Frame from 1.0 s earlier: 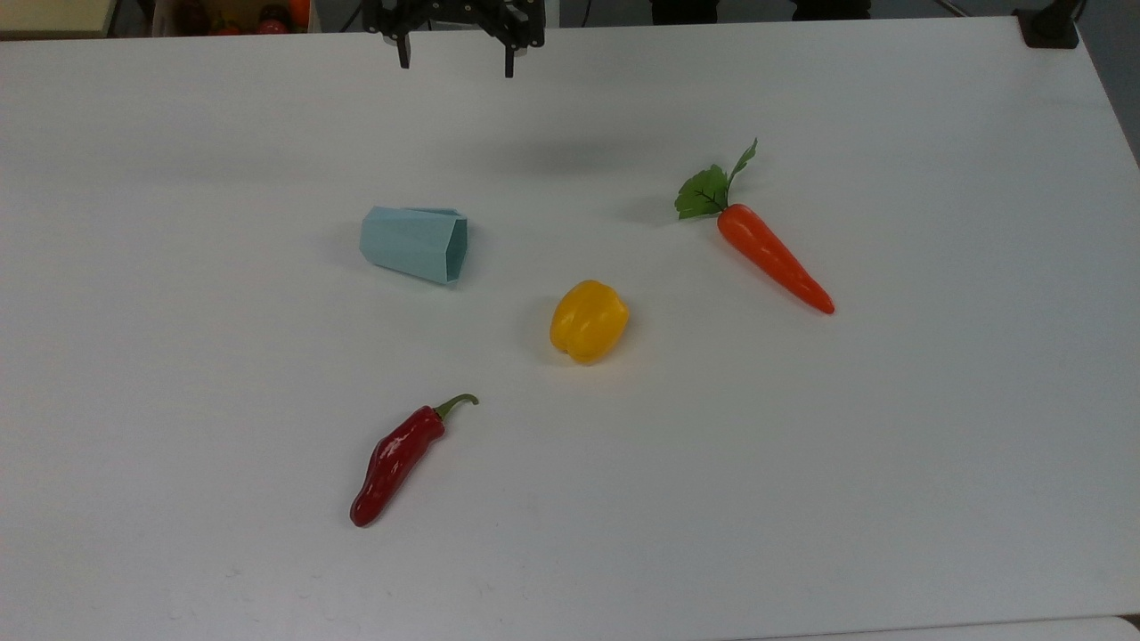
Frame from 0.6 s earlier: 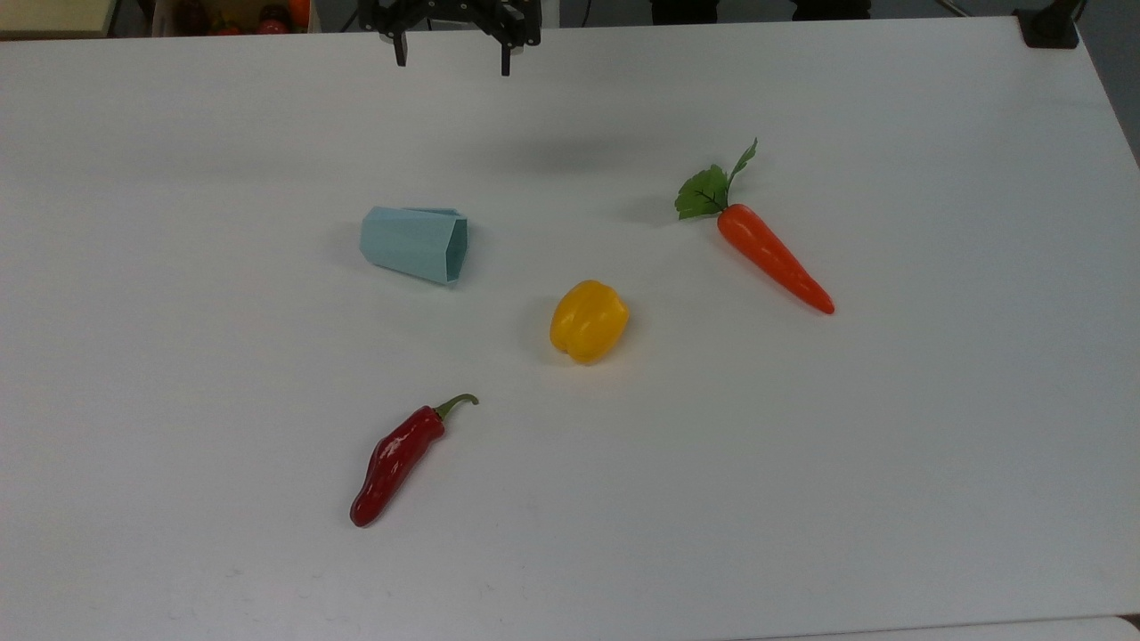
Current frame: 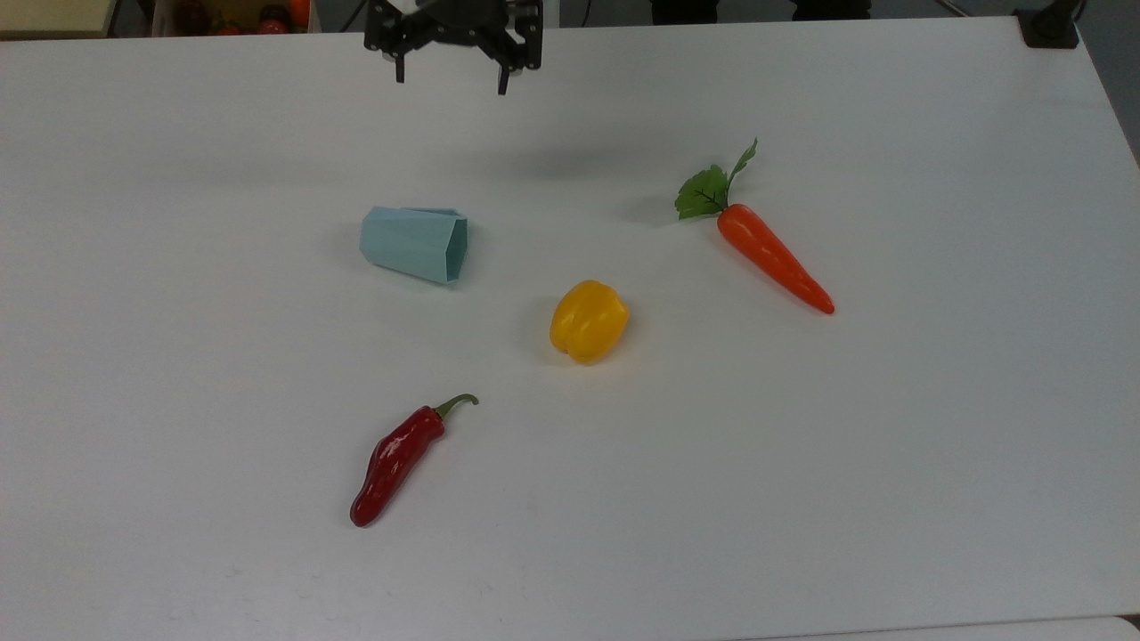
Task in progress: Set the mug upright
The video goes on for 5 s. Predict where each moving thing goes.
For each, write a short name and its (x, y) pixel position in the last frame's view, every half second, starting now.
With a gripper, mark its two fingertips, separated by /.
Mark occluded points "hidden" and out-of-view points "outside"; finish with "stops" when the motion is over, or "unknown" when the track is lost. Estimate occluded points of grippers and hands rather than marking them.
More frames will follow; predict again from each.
light blue hexagonal mug: (415, 244) (415, 244) (412, 244) (411, 244) (410, 242) (407, 235) (420, 219) (451, 213) (502, 227) (524, 233) (524, 233)
gripper: (406, 75)/(497, 88) (413, 139)/(491, 161) (398, 180)/(460, 215) (406, 201)/(461, 237) (391, 214)/(430, 240) (386, 211)/(398, 220) (379, 208)/(386, 212) (444, 208)/(453, 211) (492, 240)/(504, 240) (447, 229)/(510, 228) (415, 131)/(506, 136)

